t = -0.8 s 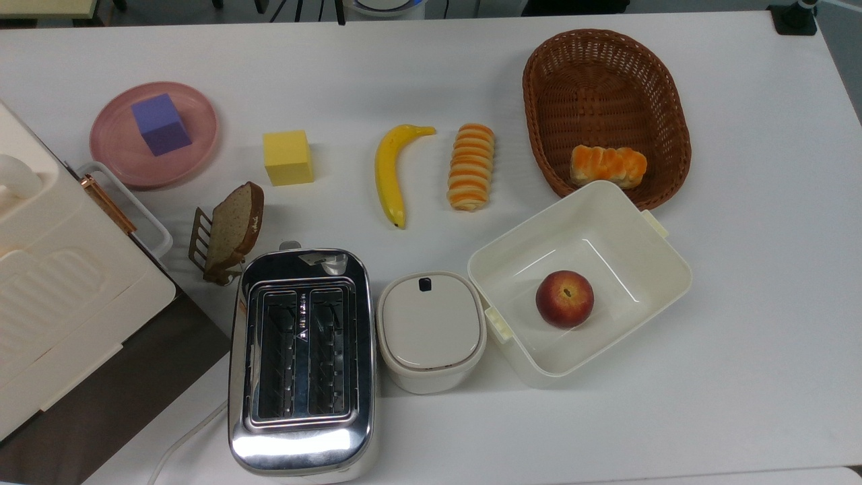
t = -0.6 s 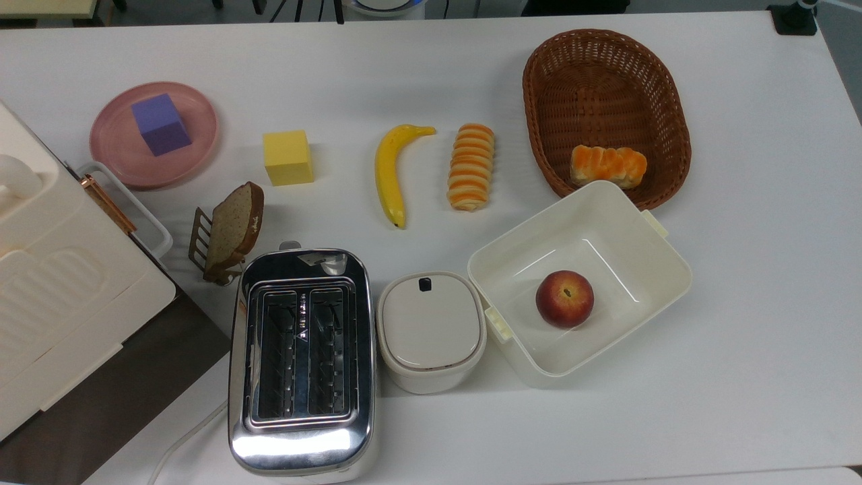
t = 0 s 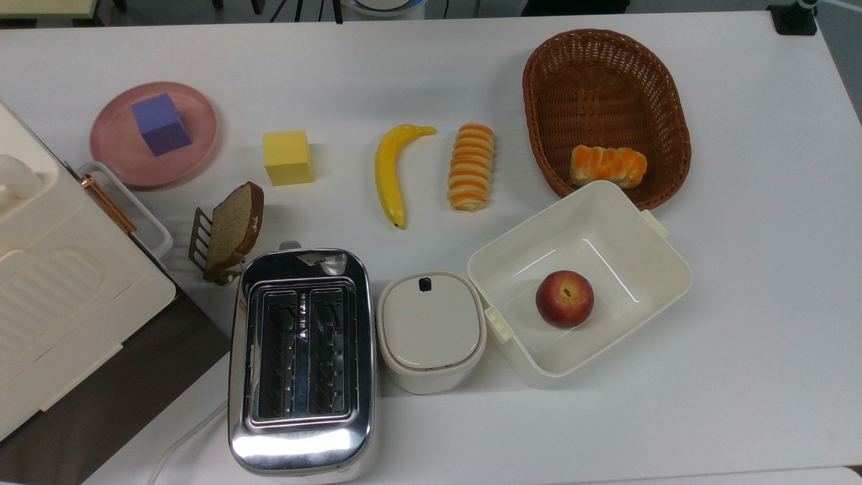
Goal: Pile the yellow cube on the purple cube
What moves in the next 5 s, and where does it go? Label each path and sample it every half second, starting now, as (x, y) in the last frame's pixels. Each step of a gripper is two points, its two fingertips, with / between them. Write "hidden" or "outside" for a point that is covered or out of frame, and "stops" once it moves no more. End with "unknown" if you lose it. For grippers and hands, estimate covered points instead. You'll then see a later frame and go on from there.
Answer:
yellow cube: (288, 158) (288, 158) (288, 158) (288, 158) (288, 158) (288, 158) (288, 158) (288, 158) (289, 156) (287, 155) (235, 112)
robot gripper: (259, 13)/(338, 23) (267, 40)/(344, 51) (253, 73)/(322, 91) (240, 104)/(302, 124) (236, 133)/(296, 152) (237, 144)/(298, 161) (245, 146)/(307, 162) (252, 149)/(313, 165) (259, 158)/(309, 170) (261, 162)/(303, 172) (206, 109)/(248, 128)

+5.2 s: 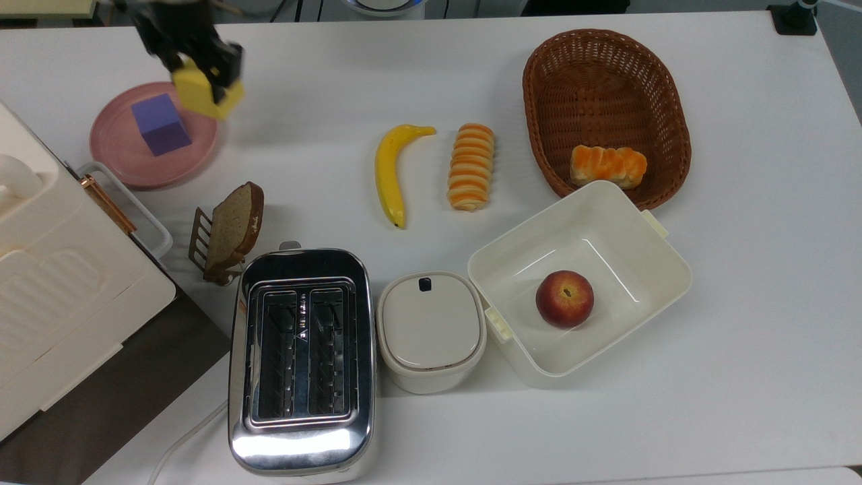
yellow cube: (207, 89) (165, 68) (145, 89) (144, 95) (144, 97) stops
robot gripper: (176, 81)/(218, 104) (136, 57)/(169, 84) (116, 78)/(148, 105) (114, 83)/(145, 111) (115, 85)/(144, 114) (116, 86)/(144, 115) (114, 89)/(151, 117) (114, 89)/(161, 124) (140, 70)/(194, 101) (159, 65)/(219, 93) (215, 12)/(287, 34)

